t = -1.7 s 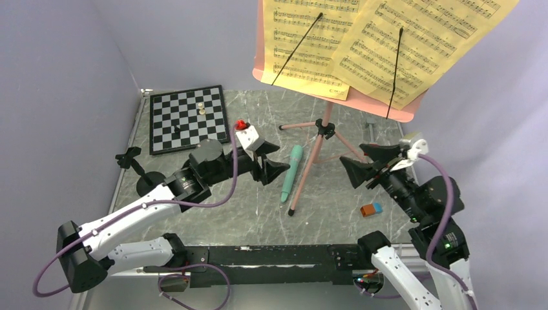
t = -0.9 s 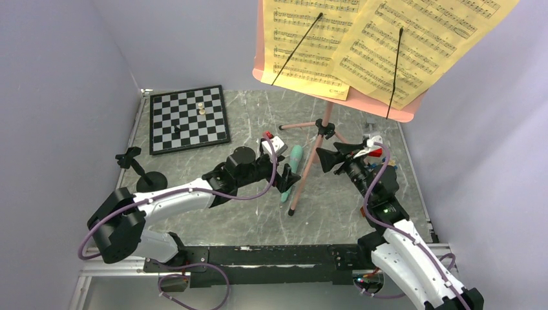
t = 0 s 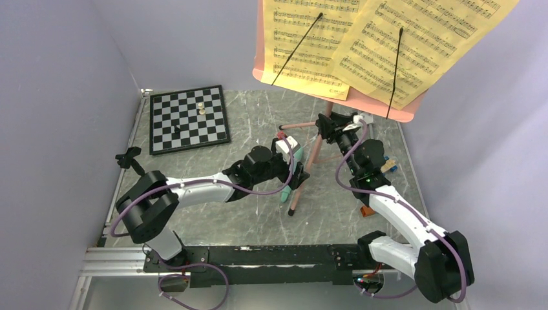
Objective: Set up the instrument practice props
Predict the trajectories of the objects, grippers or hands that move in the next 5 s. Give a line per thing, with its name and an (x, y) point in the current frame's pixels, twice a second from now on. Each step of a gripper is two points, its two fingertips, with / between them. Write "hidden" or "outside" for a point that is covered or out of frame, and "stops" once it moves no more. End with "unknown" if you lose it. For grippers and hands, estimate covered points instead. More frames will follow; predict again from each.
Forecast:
pink music stand with sheet music: (360, 77) (360, 74) (359, 69) (357, 62) (355, 56) stops
teal microphone: (291, 173) (291, 173) (289, 173) (285, 172) (280, 171) (273, 170) (262, 169) (252, 169) (245, 169) (261, 176) (262, 177)
robot's left gripper: (294, 158)/(309, 175) (306, 163)/(312, 169) (316, 151)/(319, 154) (318, 131)/(321, 133) (310, 129)/(319, 138) (300, 135)/(315, 149) (219, 115)/(248, 121) (149, 133)/(181, 125) (139, 137)/(172, 128) (129, 139)/(161, 129) (116, 138)/(150, 140)
robot's right gripper: (320, 114)/(328, 111) (320, 111)/(326, 110) (326, 98)/(331, 96) (328, 79)/(333, 78) (323, 82)/(333, 79) (329, 104)/(347, 102) (296, 145)/(313, 145) (250, 151)/(269, 153) (240, 162)/(247, 161) (257, 172)/(262, 170) (254, 170)/(260, 169)

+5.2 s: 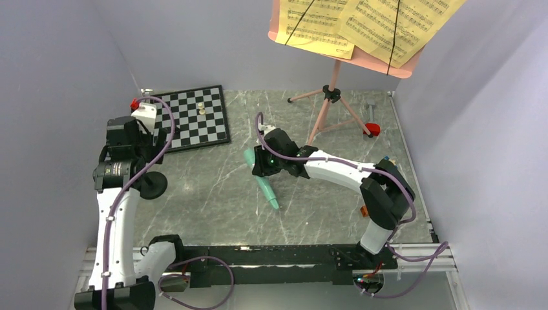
teal microphone: (261, 177) (267, 180) (271, 181) (278, 173) (287, 162) (297, 152) (317, 146) (332, 147) (334, 150) (332, 149) (319, 154)
black microphone stand: (145, 176) (145, 176) (145, 176) (165, 166) (193, 153) (221, 140) (257, 159) (278, 185) (280, 195) stops
robot's left gripper: (121, 145)/(153, 149) (122, 142)/(152, 149) (121, 150)/(146, 157) (124, 155)/(136, 159) (130, 144)/(135, 145) (178, 121)/(182, 122) (269, 151)/(271, 155) (277, 166)/(279, 170) (282, 176)/(284, 182) (286, 164)/(292, 186) (271, 168)/(276, 195)
robot's right gripper: (255, 172)/(261, 170) (261, 176)/(266, 174) (263, 174)/(269, 172) (263, 174)/(269, 173) (264, 170)/(270, 168) (282, 148)/(288, 144) (322, 135)/(329, 131) (331, 140)/(338, 137) (329, 148)/(337, 145) (332, 144)/(340, 141) (317, 153)/(324, 147)

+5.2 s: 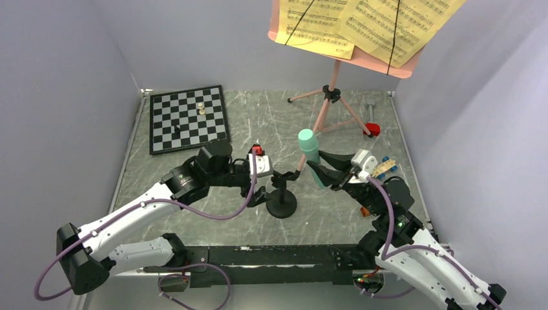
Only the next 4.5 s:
teal microphone: (312, 157) (304, 159) (300, 161) (298, 161) (297, 162) (295, 165) (293, 168) (293, 172) stops
robot's left gripper: (272, 169)/(276, 196) (279, 160)/(283, 188) (277, 171)/(282, 196) (276, 165)/(282, 191) (278, 167)/(283, 193) (282, 180)/(282, 182) (281, 178)/(282, 182) (280, 171)/(284, 190) (277, 171)/(281, 196) (242, 153)/(258, 175)
robot's right gripper: (308, 158)/(314, 151) (298, 163)/(303, 155) (298, 161)/(303, 154) (296, 164)/(300, 156) (295, 166)/(299, 158) (294, 169)/(298, 161) (289, 174)/(292, 166) (288, 175)/(294, 161) (297, 179)/(308, 157) (329, 152)/(349, 142)

